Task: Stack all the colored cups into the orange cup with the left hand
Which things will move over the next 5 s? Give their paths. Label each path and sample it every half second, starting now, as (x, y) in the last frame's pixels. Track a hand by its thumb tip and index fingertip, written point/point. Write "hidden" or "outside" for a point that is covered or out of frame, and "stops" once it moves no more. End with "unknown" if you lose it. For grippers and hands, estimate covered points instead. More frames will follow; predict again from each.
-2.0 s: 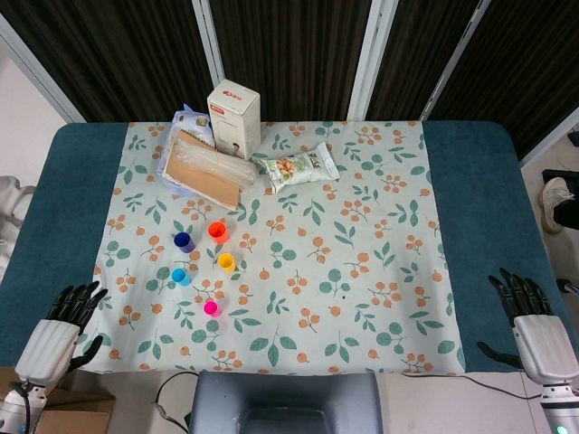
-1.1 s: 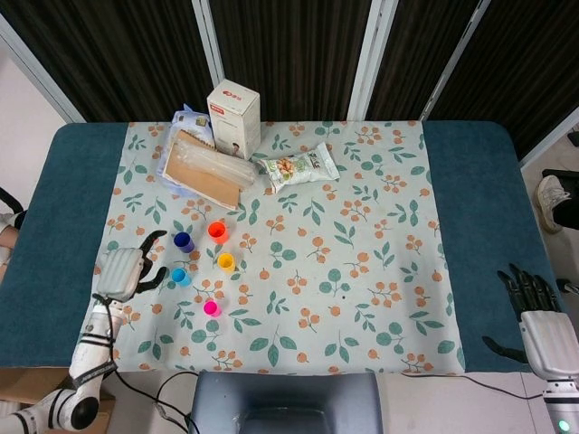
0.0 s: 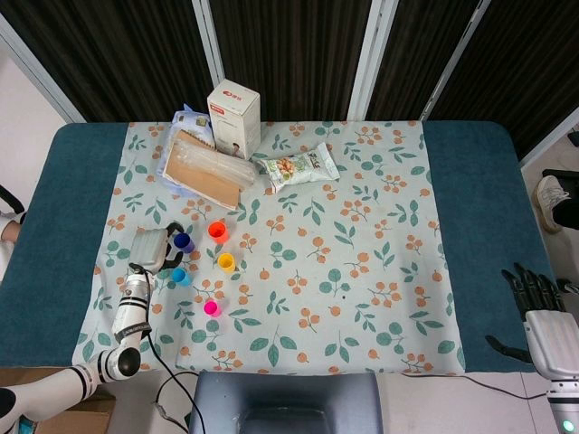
dark blue cup: (185, 242) (187, 241) (194, 218) (209, 226) (214, 230) stops
yellow cup: (226, 262) (226, 262) (226, 262) (226, 262) (226, 262) (226, 262) (226, 262) (226, 262) (224, 256) (222, 241) (217, 226)
left robot hand: (181, 252)/(184, 231) (185, 250)/(186, 231) (194, 227)/(193, 209) (208, 235)/(207, 216) (213, 241)/(213, 214) (222, 258)/(224, 220) (229, 274)/(236, 247) (228, 272)/(233, 252) (227, 265)/(230, 249) (226, 249)/(228, 233) (222, 234)/(223, 219)

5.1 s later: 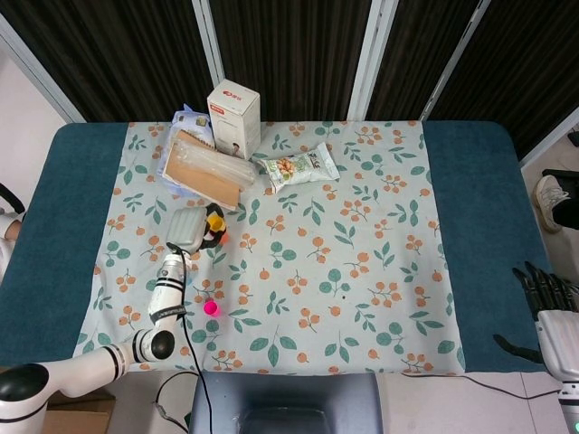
light blue cup: hidden hidden (181, 277) (181, 277) (181, 277) (181, 277) (186, 264) (201, 233) (210, 223) (213, 228) (217, 230)
left robot hand: (222, 231)/(223, 216) (221, 238)/(224, 213) (217, 246)/(220, 202) (181, 279)/(190, 246) (174, 290)/(181, 263) (180, 287)/(186, 268) (187, 273)/(191, 256) (203, 242)/(206, 225) (211, 232)/(214, 216) (214, 238)/(216, 215) (213, 264)/(217, 220)

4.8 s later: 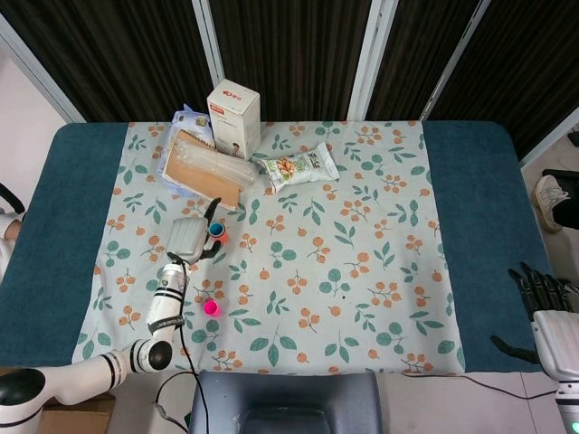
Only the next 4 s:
pink cup: (212, 308) (212, 308) (212, 308) (212, 308) (212, 308) (214, 310) (213, 269) (217, 230) (214, 225)
left robot hand: (219, 241)/(220, 199) (204, 297)/(214, 251) (205, 319)/(216, 278) (209, 321)/(218, 292) (211, 317)/(217, 299) (213, 318)/(217, 302) (213, 278)/(216, 261) (217, 237)/(219, 222) (213, 233)/(214, 216)

